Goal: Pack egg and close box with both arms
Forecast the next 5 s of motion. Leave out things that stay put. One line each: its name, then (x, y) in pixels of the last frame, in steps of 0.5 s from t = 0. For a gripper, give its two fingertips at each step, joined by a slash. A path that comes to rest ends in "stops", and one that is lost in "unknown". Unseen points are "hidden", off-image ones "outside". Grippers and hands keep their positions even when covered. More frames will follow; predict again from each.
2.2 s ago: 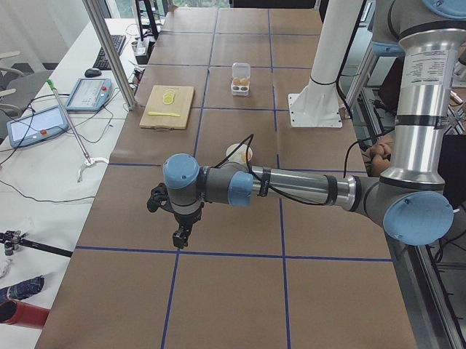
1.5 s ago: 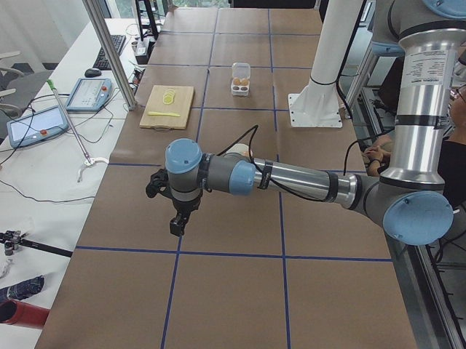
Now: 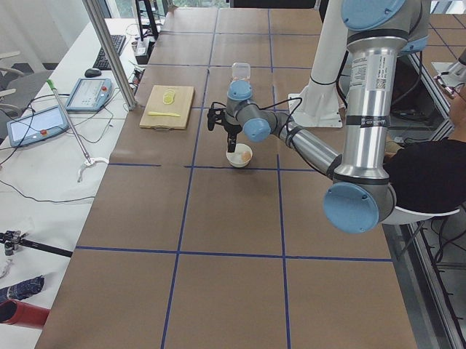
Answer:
robot's left gripper: (230, 152)/(231, 136) (234, 153)/(234, 138) (238, 158)/(238, 143) (241, 162)/(241, 148) (245, 162)/(245, 149) (247, 163)/(247, 150) (247, 162)/(248, 152) (243, 155)/(244, 145) (235, 122)/(234, 112) (238, 93)/(236, 82) (241, 85)/(239, 75)

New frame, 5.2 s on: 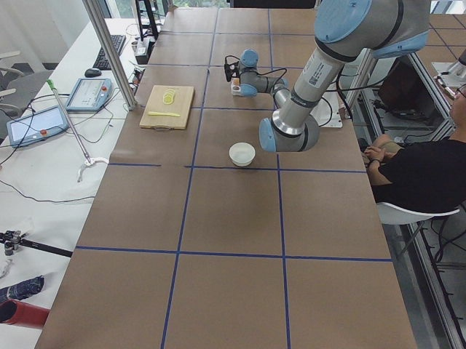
robot's left gripper: (241, 86)/(239, 76) (242, 86)/(240, 75) (238, 85)/(235, 70) (229, 89)/(226, 73) (212, 95)/(210, 79) (195, 104)/(195, 87) (190, 112)/(191, 95) (189, 125)/(192, 108) (181, 149)/(187, 133) (166, 185)/(177, 167) (173, 231)/(187, 210)
robot's right gripper: (230, 3)/outside (230, 3)/outside (228, 3)/outside (229, 17)/(231, 13) (237, 44)/(238, 42) (247, 61)/(247, 61) (245, 77)/(245, 77) (239, 79)/(239, 79) (227, 63)/(228, 60) (219, 40)/(219, 31) (223, 17)/(222, 10)

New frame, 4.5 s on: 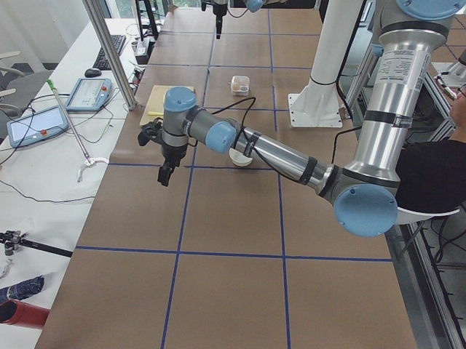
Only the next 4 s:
robot's left gripper: (165, 186)/(176, 168) (174, 232)/(187, 210) (182, 243)/(195, 220) (186, 246)/(198, 223) (191, 251)/(203, 227) (196, 250)/(206, 226) stops
robot's right gripper: (219, 39)/(219, 31) (223, 16)/(222, 9) (230, 9)/(230, 3) (233, 10)/(233, 4) (231, 7)/(231, 1) stops

